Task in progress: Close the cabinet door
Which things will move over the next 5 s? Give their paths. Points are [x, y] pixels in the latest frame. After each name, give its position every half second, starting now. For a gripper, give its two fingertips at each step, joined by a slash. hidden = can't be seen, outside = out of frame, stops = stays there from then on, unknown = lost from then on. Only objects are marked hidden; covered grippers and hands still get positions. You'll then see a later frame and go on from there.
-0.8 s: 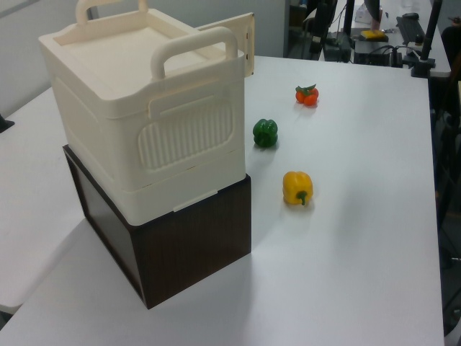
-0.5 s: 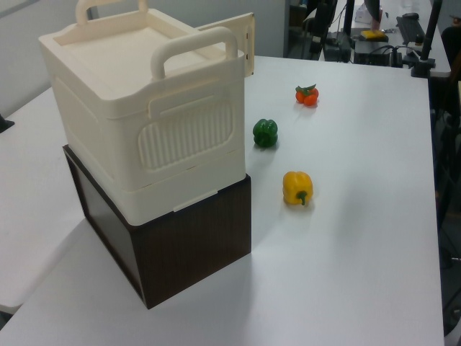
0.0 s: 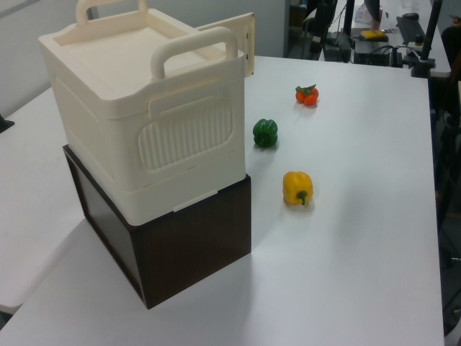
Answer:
cream plastic cabinet door: [226, 53] [226, 53] [226, 53] [226, 53] [226, 53] [227, 53] [229, 54] [234, 57] [238, 62] [240, 67] [238, 73]
gripper: [321, 45]/[314, 53] [317, 52]/[315, 56] [300, 41]/[300, 41] [275, 7]/[275, 7] [256, 3]/[256, 3] [240, 25]/[240, 25] [234, 40]/[234, 40] [235, 58]/[235, 58] [237, 69]/[237, 69] [235, 82]/[235, 82] [231, 94]/[231, 94]

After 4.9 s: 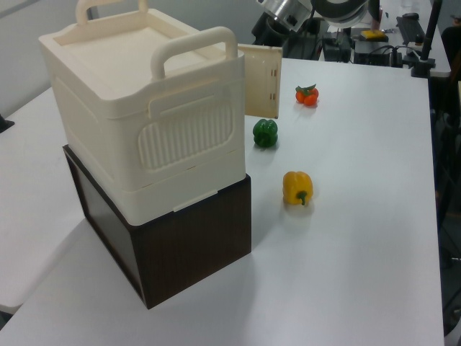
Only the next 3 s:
cream plastic cabinet door: [239, 73] [229, 78] [223, 81] hidden hidden hidden hidden
gripper: [231, 92]/[231, 92] [227, 106]/[227, 106] [216, 112]/[216, 112] [214, 113]/[214, 113] [250, 114]/[250, 115] [317, 76]/[314, 85] [332, 52]/[325, 61]

